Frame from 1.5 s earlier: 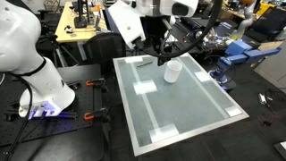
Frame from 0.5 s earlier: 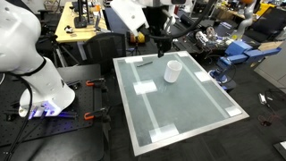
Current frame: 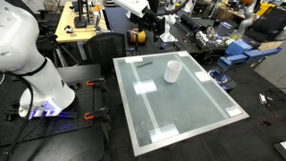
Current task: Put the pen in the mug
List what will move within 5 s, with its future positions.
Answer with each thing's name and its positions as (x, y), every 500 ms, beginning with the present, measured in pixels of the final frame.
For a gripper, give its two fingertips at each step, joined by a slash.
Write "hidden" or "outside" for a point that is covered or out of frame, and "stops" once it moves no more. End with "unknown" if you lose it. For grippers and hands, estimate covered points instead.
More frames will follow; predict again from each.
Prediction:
gripper: (156, 41)/(142, 32) (153, 36)/(139, 30) (149, 43)/(138, 37) (151, 50)/(140, 44) (150, 56)/(140, 50) (150, 56)/(141, 50) (150, 60)/(140, 55) (151, 62)/(142, 56) (151, 63)/(143, 58) (150, 65)/(143, 60) (148, 65)/(145, 63)

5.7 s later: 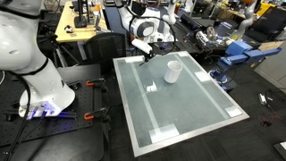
black pen: (146, 62) (151, 54) (156, 47) (160, 44) (163, 46) (168, 43) (169, 43) (172, 44) (175, 46) (176, 48) (177, 50)
gripper: (148, 61)/(146, 60) (153, 53)/(152, 53) (158, 46)/(157, 46) (159, 43)/(158, 43) (164, 44)/(163, 43) (171, 41)/(170, 41) (171, 41)/(170, 41) (176, 40)/(176, 41) (181, 40)/(181, 40) (180, 44)/(180, 44) (181, 44)/(181, 44)

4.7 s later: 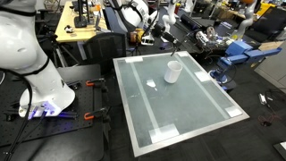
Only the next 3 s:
black pen: (176, 49) (178, 51) (177, 55) (176, 59) (174, 64) (173, 69) (171, 73)
gripper: (180, 45)/(180, 45) (181, 46)/(182, 46) (180, 52)/(180, 52) (178, 56)/(179, 55) (174, 58)/(179, 54) (173, 56)/(178, 52) (174, 45)/(180, 42)

